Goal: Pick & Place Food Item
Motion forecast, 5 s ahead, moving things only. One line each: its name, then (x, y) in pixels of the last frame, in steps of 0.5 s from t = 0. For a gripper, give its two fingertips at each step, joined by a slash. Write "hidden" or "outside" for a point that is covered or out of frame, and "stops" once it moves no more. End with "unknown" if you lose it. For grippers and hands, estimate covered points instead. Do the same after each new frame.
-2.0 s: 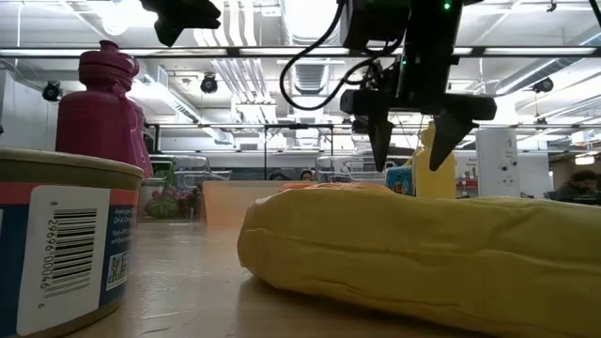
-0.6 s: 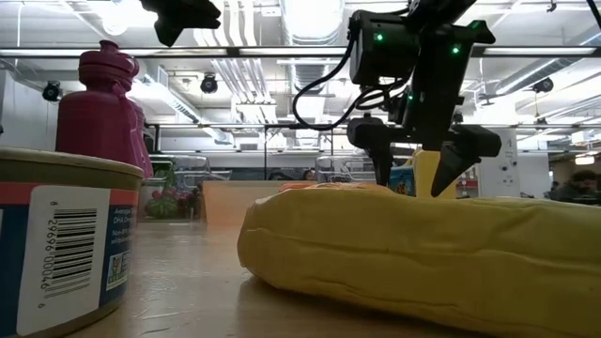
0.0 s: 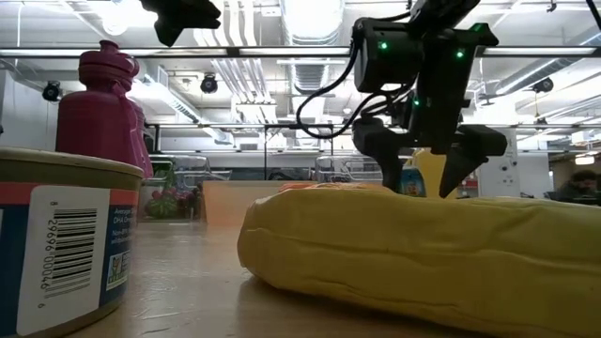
blue-labelled tuna can: (407, 195) (408, 195) (412, 196) (415, 196) (415, 195) (415, 183) (418, 162) (422, 141) (424, 125) (424, 124) (420, 121)
robot's right gripper: (391, 197)/(439, 194) (382, 196)/(425, 194) (395, 199)/(419, 197) (402, 201)/(416, 200) (401, 199)/(414, 198) (401, 184)/(413, 183) (414, 165)/(424, 165) (410, 134)/(419, 137) (410, 127)/(420, 131) (409, 126)/(419, 131) (407, 125)/(415, 129)

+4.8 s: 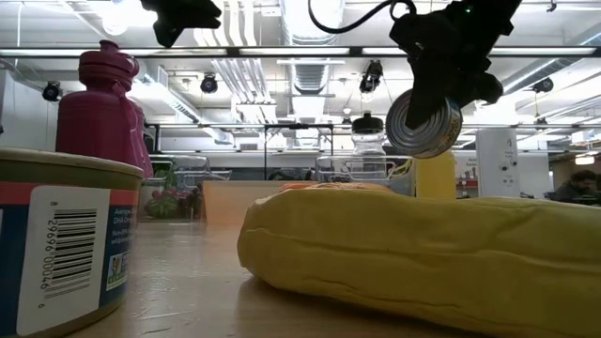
blue-labelled tuna can: (424, 124) (414, 112) (398, 86) (375, 56) (344, 45) (309, 43) (294, 40) (294, 40) (292, 36) stops
robot's left gripper: (220, 26)/(220, 15) (221, 28)/(222, 14) (224, 28)/(227, 0) (227, 22)/outside (244, 27)/(245, 1) (267, 26)/outside (271, 32)/(266, 4) (268, 26)/outside (278, 44)/(273, 20) (279, 48)/(276, 30) (279, 49)/(277, 38)
robot's right gripper: (409, 126)/(418, 130) (398, 115)/(406, 122) (384, 87)/(392, 95) (365, 55)/(371, 63) (333, 42)/(337, 50) (295, 40)/(299, 48) (286, 37)/(290, 45) (286, 39)/(290, 46) (284, 33)/(287, 41) stops

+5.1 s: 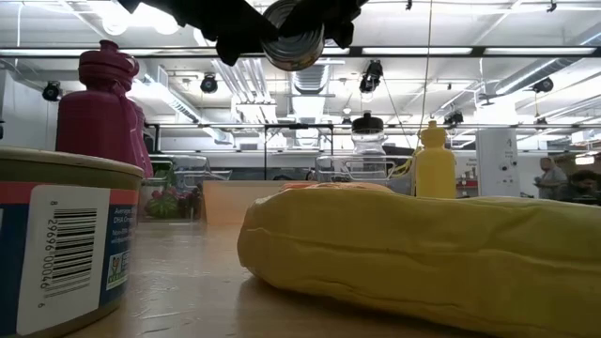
blue-labelled tuna can: (292, 35) (292, 35) (293, 35) (293, 35) (293, 34) (293, 35) (292, 36) (292, 37) (291, 39) (284, 49) (263, 81)
robot's left gripper: (280, 48)/(278, 36) (280, 47)/(279, 36) (281, 46)/(279, 34) (280, 46)/(279, 34) (280, 46)/(279, 34) (280, 46)/(279, 35) (280, 47)/(278, 35) (279, 48)/(277, 37) (279, 49)/(277, 38) (272, 58)/(271, 46) (251, 86)/(257, 76)
robot's right gripper: (284, 33)/(287, 41) (283, 32)/(288, 43) (283, 32)/(287, 42) (282, 31)/(289, 44) (282, 30)/(290, 47) (289, 30)/(296, 50) (294, 32)/(300, 50) (307, 22)/(311, 42) (314, 15)/(319, 34) outside/(329, 16) outside

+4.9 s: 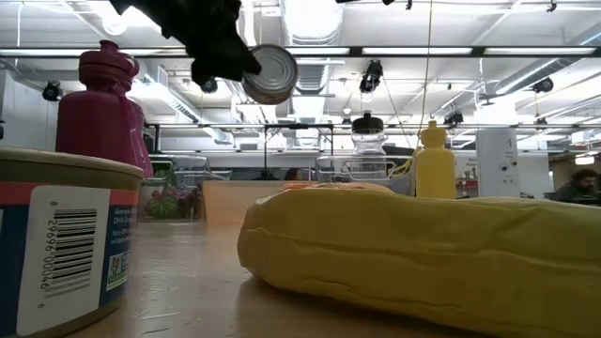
blue-labelled tuna can: (269, 74) (242, 106) (240, 126) (244, 150) (246, 174) (244, 200) (244, 204) stops
robot's left gripper: (255, 81)/(259, 71) (229, 108)/(240, 101) (225, 130)/(237, 125) (242, 147)/(254, 146) (240, 169)/(253, 168) (238, 187)/(251, 187) (236, 188)/(255, 188) (232, 185)/(259, 185) (234, 142)/(261, 137) (241, 79)/(262, 66) (262, 25)/outside
robot's right gripper: outside outside outside outside outside/(338, 1) outside/(338, 1) outside/(338, 1) outside/(339, 2) outside/(339, 1) outside (399, 11)/(403, 25)

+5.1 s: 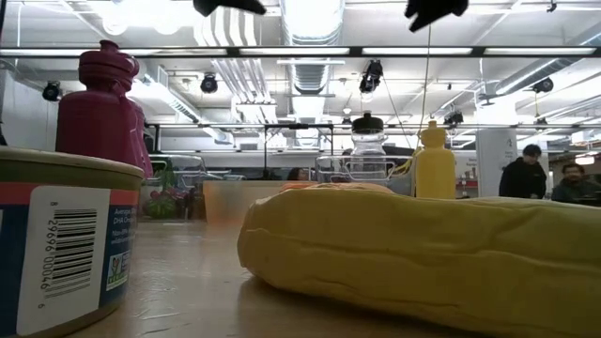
yellow squeeze bottle: (435, 177) (435, 177) (435, 177) (435, 177) (435, 177) (434, 177) (438, 163) (445, 141) (452, 125) (459, 131) (507, 176)
robot's left gripper: (266, 12)/outside (267, 1)/outside stops
robot's right gripper: (408, 19)/(413, 32) (426, 57)/(435, 65) (428, 98)/(438, 101) (428, 116)/(437, 118) (426, 120)/(435, 121) (428, 127)/(435, 128) (430, 127)/(432, 127) (436, 110)/(438, 111) (455, 67)/(457, 67) (438, 23)/(439, 24) (424, 17)/(424, 17)

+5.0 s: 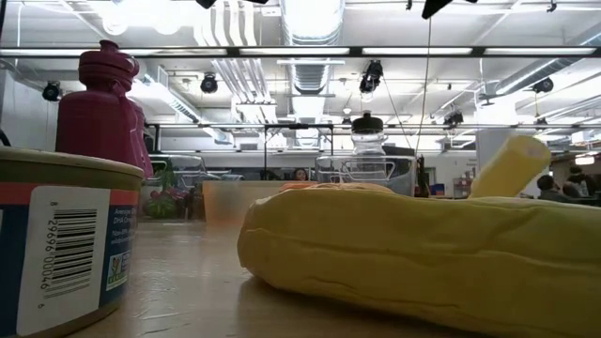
yellow squeeze bottle: (507, 176) (532, 196) (540, 201) stops
robot's right gripper: (424, 17)/(424, 17) (431, 14)/(431, 14) (431, 23)/(434, 25) (429, 33)/(443, 40) (447, 83)/(475, 84) (474, 135)/(510, 130) (481, 165)/(519, 160) (488, 191)/(530, 188) (487, 199)/(527, 198) (491, 203)/(525, 202) (498, 204)/(522, 203)

